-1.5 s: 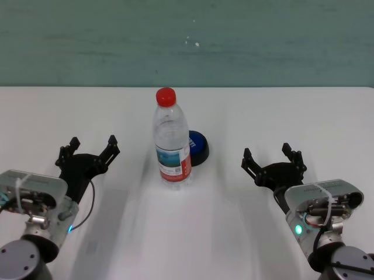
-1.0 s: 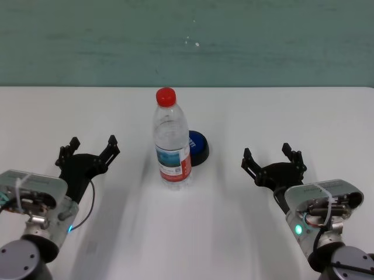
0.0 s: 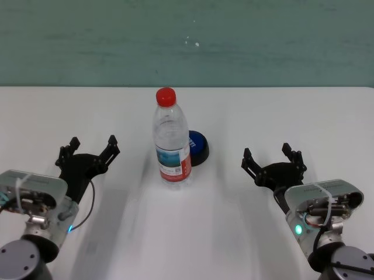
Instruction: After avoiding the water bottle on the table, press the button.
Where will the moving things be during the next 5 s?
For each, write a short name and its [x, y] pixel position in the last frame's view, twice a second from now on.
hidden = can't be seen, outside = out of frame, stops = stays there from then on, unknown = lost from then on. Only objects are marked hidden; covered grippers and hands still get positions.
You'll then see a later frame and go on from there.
robot's left gripper: [84, 140] [83, 140] [66, 144] [60, 150] [60, 162] [51, 164] [42, 157] [52, 151] [54, 140] [60, 142] [65, 125]

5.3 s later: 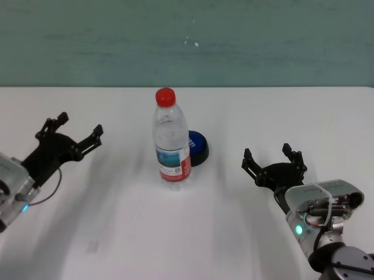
robot's left gripper: [74, 118] [92, 118] [106, 117] [115, 116] [116, 115] [119, 117] [126, 117] [130, 118] [123, 115] [107, 116] [74, 115]

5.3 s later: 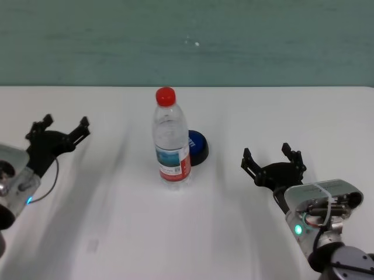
robot's left gripper: [57, 119] [54, 132] [66, 146] [82, 164] [89, 176] [95, 185] [99, 184] [95, 182] [96, 182] [96, 182] [103, 180]

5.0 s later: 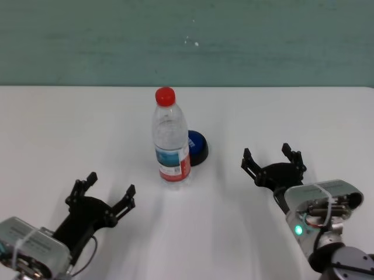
robot's left gripper: [103, 180] [104, 177] [106, 172] [114, 171] stops
robot's right gripper: [268, 146] [268, 146] [267, 146] [268, 147] [268, 147] [268, 146] [269, 146] [265, 147] [254, 142] [241, 145] [242, 160]

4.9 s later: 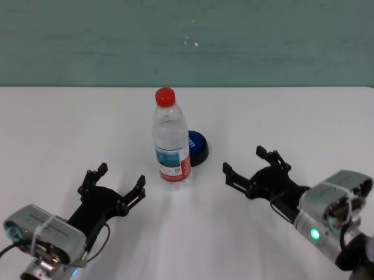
robot's right gripper: [243, 156] [239, 166] [241, 164] [241, 163] [239, 162] [251, 155] [254, 149] [256, 133] [256, 120] [246, 111] [236, 109]

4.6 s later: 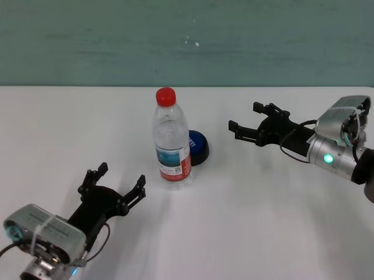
robot's right gripper: [244, 111] [233, 109] [223, 112] [219, 111] [210, 113] [205, 117] [206, 117] [205, 119] [206, 124] [205, 127] [205, 120]

